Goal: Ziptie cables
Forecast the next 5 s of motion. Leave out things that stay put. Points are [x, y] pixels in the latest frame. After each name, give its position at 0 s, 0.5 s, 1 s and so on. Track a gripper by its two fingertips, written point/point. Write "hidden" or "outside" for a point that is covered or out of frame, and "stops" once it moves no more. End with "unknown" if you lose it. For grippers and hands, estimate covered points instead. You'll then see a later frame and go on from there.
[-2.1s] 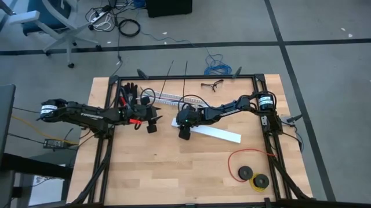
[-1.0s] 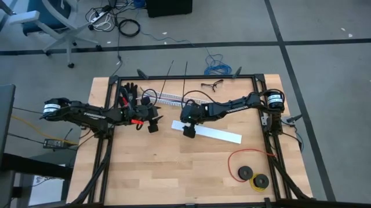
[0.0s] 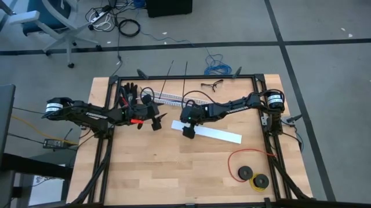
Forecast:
white plastic duct cover: [206, 132] [210, 133] [215, 135] [219, 136] [219, 136] [219, 136] [219, 136] [219, 136] [219, 135] [220, 135] [221, 138]
robot's right gripper: [182, 129]/[186, 118] [184, 130]/[187, 119] [203, 137]/[207, 125] [214, 132]/[220, 121] [197, 123]/[202, 114] [189, 132]/[191, 121] [191, 137]/[192, 125] [192, 137]/[193, 127] [192, 136]/[193, 128] [192, 135]/[193, 128] [193, 132]/[194, 125]

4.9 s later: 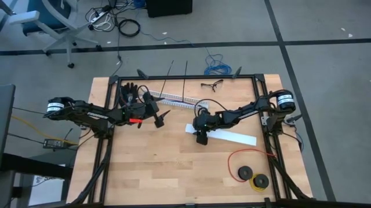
white plastic duct cover: [221, 135] [223, 150] [223, 156] stops
robot's left gripper: [165, 98]/[170, 110] [176, 100]/[177, 112] [194, 103]/[191, 115] [206, 97]/[202, 109] [206, 98]/[203, 109] [204, 98]/[202, 108] [208, 99]/[207, 109] [208, 101]/[207, 111] [209, 100]/[207, 109] [208, 94]/[208, 104] [206, 92]/[207, 102]
robot's right gripper: [193, 133]/[194, 126] [193, 131]/[195, 124] [198, 134]/[199, 129] [206, 132]/[208, 127] stops

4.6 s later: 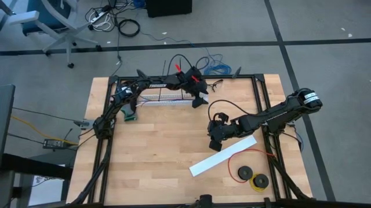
slotted cable duct with wires and zip ties: [174, 99] [174, 99] [173, 99] [173, 99] [173, 100] [172, 100] [170, 101] [173, 113] [162, 116] [157, 120] [158, 120]
robot's left gripper: [208, 94]/[208, 104] [205, 92]/[206, 102] [199, 93]/[200, 103] [204, 91]/[205, 101] [203, 91]/[205, 98] [206, 90]/[207, 97] [200, 93]/[201, 100] [203, 110]/[202, 117] [193, 111]/[193, 119] [187, 117]/[186, 125] [186, 118]/[185, 126]
robot's right gripper: [208, 135]/[209, 129] [208, 135]/[209, 129] [207, 133]/[209, 127] [207, 132]/[209, 126] [207, 132]/[209, 126] [207, 132]/[209, 126] [207, 132]/[209, 126] [209, 134]/[210, 129] [213, 136]/[215, 130] [207, 149]/[209, 144] [203, 146]/[204, 141]

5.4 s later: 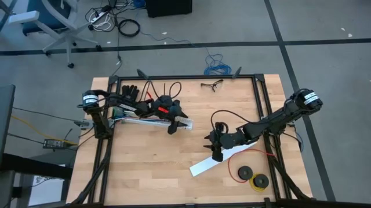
robot's left gripper: [188, 117]/[187, 125] [190, 120]/[189, 128] [191, 122]/[191, 134] [191, 125]/[191, 137] stops
robot's right gripper: [204, 146]/[204, 139] [205, 153]/[206, 146] [205, 154]/[206, 148] [203, 158]/[204, 151] [199, 166]/[199, 158] [200, 172]/[198, 161] [203, 171]/[200, 160] [205, 178]/[201, 167] [207, 176]/[203, 165] stops

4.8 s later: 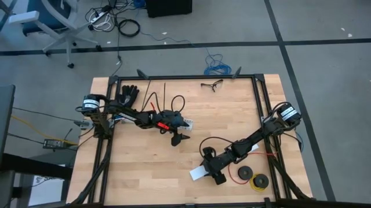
white plastic duct cover: [224, 160] [225, 158] [226, 155] [227, 153] [225, 149] [224, 142] [230, 133] [227, 132] [225, 131] stops
robot's left gripper: [189, 126]/[190, 137] [189, 126]/[190, 137] [190, 125]/[190, 137] [191, 121]/[191, 133] [190, 119]/[189, 132] stops
robot's right gripper: [206, 174]/[203, 165] [206, 174]/[203, 165] [205, 172]/[202, 163] [205, 165]/[203, 156] [202, 158]/[201, 150] [201, 149]/[200, 140] [206, 135]/[207, 127] [203, 133]/[204, 125] [200, 131]/[201, 122] stops

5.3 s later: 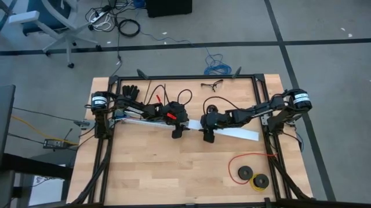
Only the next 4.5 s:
robot's right gripper: [199, 130]/[200, 122] [199, 131]/[201, 123] [199, 131]/[200, 123] [200, 130]/[201, 123] [200, 131]/[201, 123] [199, 131]/[200, 123] [198, 131]/[199, 123] [197, 131]/[199, 122] [193, 129]/[194, 121] [192, 129]/[192, 127]

